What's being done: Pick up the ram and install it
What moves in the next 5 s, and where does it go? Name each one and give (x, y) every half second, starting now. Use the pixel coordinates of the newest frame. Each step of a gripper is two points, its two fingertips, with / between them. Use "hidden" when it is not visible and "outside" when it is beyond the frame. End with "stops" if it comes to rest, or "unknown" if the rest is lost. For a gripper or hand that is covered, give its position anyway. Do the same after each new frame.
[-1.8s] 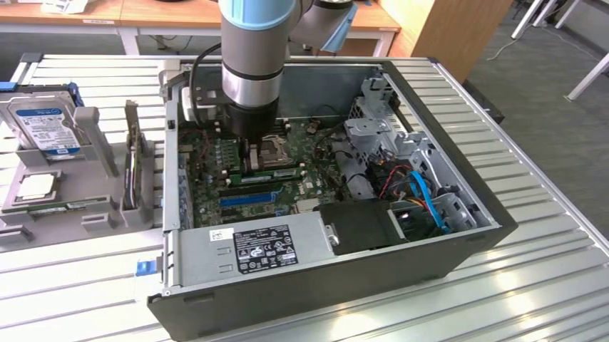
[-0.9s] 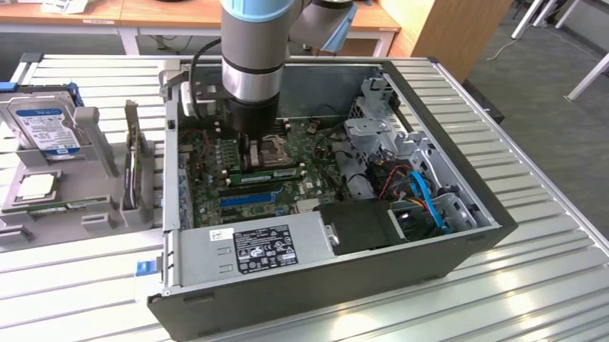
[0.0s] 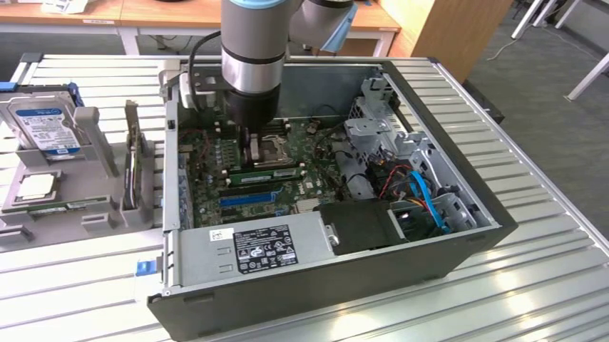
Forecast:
black two-finger gripper: (253, 168)/(252, 165) (253, 165)/(252, 163) (253, 162)/(252, 159) (252, 159)/(251, 156) (252, 156)/(251, 153) (252, 153)/(251, 150) (252, 150)/(251, 147) (252, 147)/(251, 144) (252, 144)/(251, 142) (252, 142)/(251, 139) (252, 139)/(251, 136)

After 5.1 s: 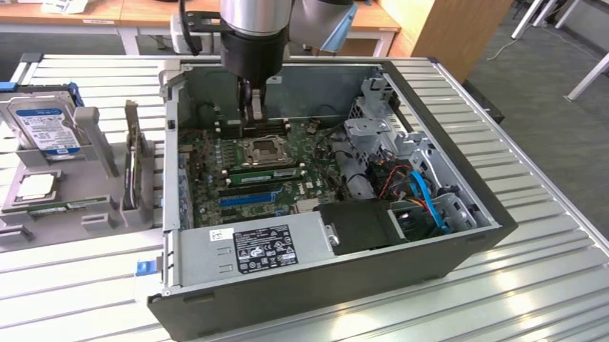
black two-finger gripper: (252, 139)/(251, 136) (252, 137)/(251, 134) (252, 134)/(251, 132) (252, 132)/(251, 129) (254, 132)/(253, 129) (255, 132)/(254, 129) (257, 131)/(256, 128) (260, 131)/(259, 128) (264, 131)/(263, 128) (267, 131)/(266, 128) (271, 131)/(270, 128)

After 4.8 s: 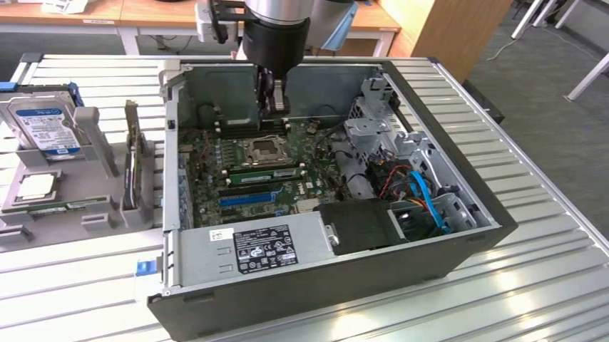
black two-finger gripper: (269, 131)/(268, 128) (273, 131)/(272, 128) (276, 131)/(275, 128) (280, 130)/(279, 127) (287, 130)/(286, 127) stops

